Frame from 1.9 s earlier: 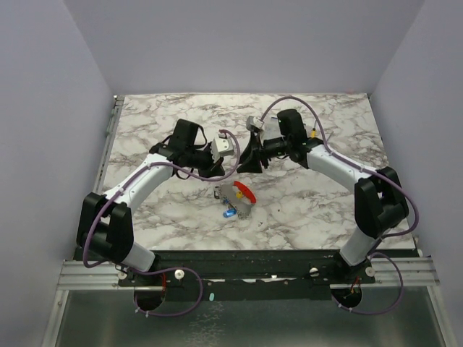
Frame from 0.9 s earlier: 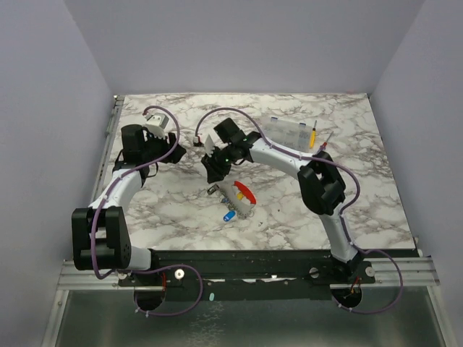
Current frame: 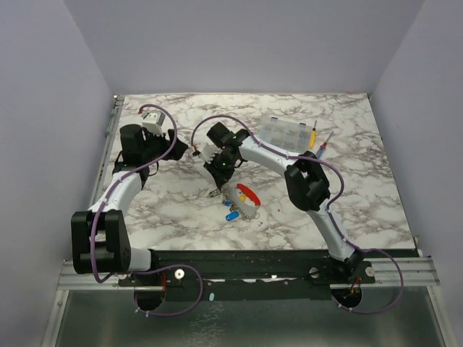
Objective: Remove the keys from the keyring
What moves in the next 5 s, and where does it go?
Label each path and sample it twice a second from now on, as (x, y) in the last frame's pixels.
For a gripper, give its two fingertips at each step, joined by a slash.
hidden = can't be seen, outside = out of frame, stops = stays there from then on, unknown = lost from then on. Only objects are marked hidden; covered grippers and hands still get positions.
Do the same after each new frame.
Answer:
red-handled metal keyring with tagged keys: (241, 200) (242, 201) (243, 202) (243, 201) (242, 201) (242, 201) (242, 200) (241, 202) (241, 205) (242, 208) (243, 210)
robot's left gripper: (172, 142)/(187, 145) (177, 148)/(195, 152) (189, 166)/(204, 172) (186, 159)/(202, 165) (185, 160)/(201, 166) (202, 176)/(213, 181) (206, 177)/(218, 182) (226, 186)/(233, 188) (233, 195)/(234, 195) (233, 191)/(233, 191) (235, 189)/(235, 189)
robot's right gripper: (218, 187)/(219, 186) (221, 185)/(221, 184) (219, 185)/(221, 180) (220, 198)/(223, 191) (222, 194)/(222, 193) (220, 183)/(221, 182) (246, 195)/(252, 186) (247, 197)/(253, 192) (241, 196)/(246, 192) (248, 198)/(255, 190) (247, 201)/(247, 197)

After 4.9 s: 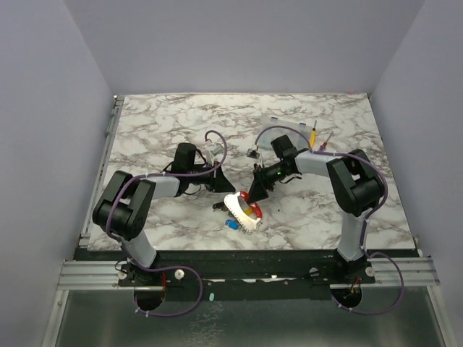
red-handled metal keyring with tagged keys: (243, 210) (242, 208) (251, 195) (264, 192) (269, 192) (261, 181) (258, 179) (259, 179) (260, 179) (256, 189) (247, 196)
robot's left gripper: (235, 189)/(235, 189) (234, 187)/(234, 187) (211, 162)/(221, 178) (220, 182)/(221, 203) (219, 183)/(221, 205) (230, 178)/(234, 199) (239, 174)/(243, 190) (243, 181)/(244, 185) (241, 183)/(242, 184) (237, 182)/(237, 183) (228, 185)/(228, 186)
robot's right gripper: (247, 201)/(248, 196) (246, 199)/(246, 199) (254, 181)/(254, 181) (263, 187)/(263, 187) (269, 182)/(269, 182) (259, 169)/(259, 169) (257, 170)/(257, 169) (258, 169)/(258, 169) (261, 171)/(261, 171) (265, 174)/(266, 173) (257, 192)/(257, 191)

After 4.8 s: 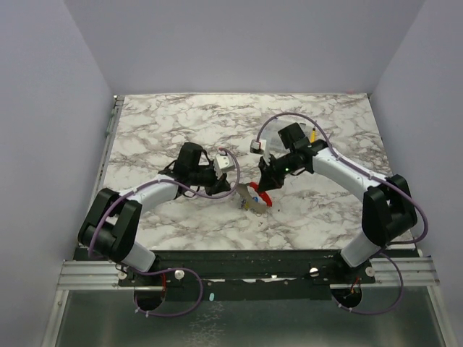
red-handled metal keyring with tagged keys: (253, 197) (234, 194) (236, 192) (236, 195) (236, 196) (236, 195) (236, 195) (236, 196) (235, 197) (234, 199) (233, 203)
robot's left gripper: (230, 186)/(230, 188) (224, 178)/(225, 180) (230, 181)/(230, 183) (230, 185)/(230, 187) (228, 184)/(227, 186) (228, 183)/(228, 185) (227, 185)/(227, 187) (227, 186)/(226, 187) (225, 187)/(224, 189) stops
robot's right gripper: (258, 189)/(258, 189) (257, 197)/(258, 189) (256, 183)/(258, 174) (251, 174)/(250, 160) (249, 183)/(246, 169) (241, 185)/(237, 173) (235, 185)/(231, 173) (232, 188)/(229, 182) (232, 187)/(232, 186) stops

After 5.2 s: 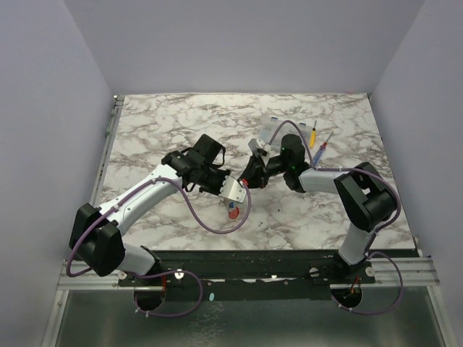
red-handled metal keyring with tagged keys: (233, 204) (235, 201) (236, 199) (237, 194) (239, 194) (241, 193) (243, 192) (243, 190) (242, 187) stops
robot's left gripper: (223, 186)/(223, 188) (226, 187)/(226, 189) (229, 189)/(228, 191) (233, 186)/(233, 188) (238, 184)/(239, 186) (241, 184)/(241, 185) (242, 184)/(242, 185) (240, 184)/(241, 186) (240, 179)/(240, 181) stops
robot's right gripper: (233, 188)/(233, 187) (231, 188)/(231, 188) (235, 188)/(232, 179) (255, 163)/(256, 145) (267, 168)/(270, 148) (254, 183)/(254, 171) (248, 182)/(248, 172) (246, 181)/(246, 173) (244, 183)/(244, 175) (244, 179)/(244, 174) (244, 173)/(244, 172)

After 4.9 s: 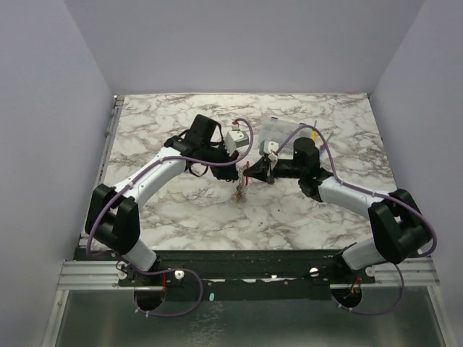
red-handled metal keyring with tagged keys: (242, 184) (245, 186) (246, 186) (241, 182) (239, 181) (239, 182) (238, 183) (237, 180) (236, 179) stops
robot's left gripper: (237, 176)/(238, 177) (242, 180)/(242, 181) (243, 181)/(244, 182) (238, 176)/(239, 176) (237, 175)/(238, 176) (238, 176)/(238, 177) (238, 177)/(239, 177) (235, 173)/(236, 174) (233, 174)/(236, 176) (222, 152)/(227, 161) (231, 155)/(233, 160)

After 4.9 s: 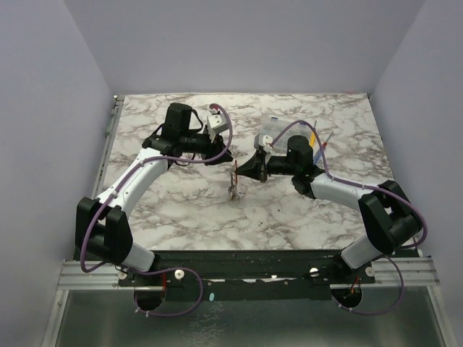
robot's left gripper: (231, 153)/(233, 158) (231, 161)/(233, 168) (233, 169)/(234, 171) (233, 175)/(233, 175) (236, 178)/(236, 178) (238, 179)/(238, 180) (237, 177)/(238, 182) (228, 167)/(231, 178) (231, 174)/(231, 175) (236, 181)/(236, 181) (219, 167)/(222, 176)
robot's right gripper: (236, 171)/(236, 170) (235, 171)/(235, 171) (235, 171)/(235, 170) (237, 176)/(237, 167) (241, 182)/(241, 173) (240, 180)/(240, 174) (239, 178)/(239, 177) (237, 173)/(237, 172) stops

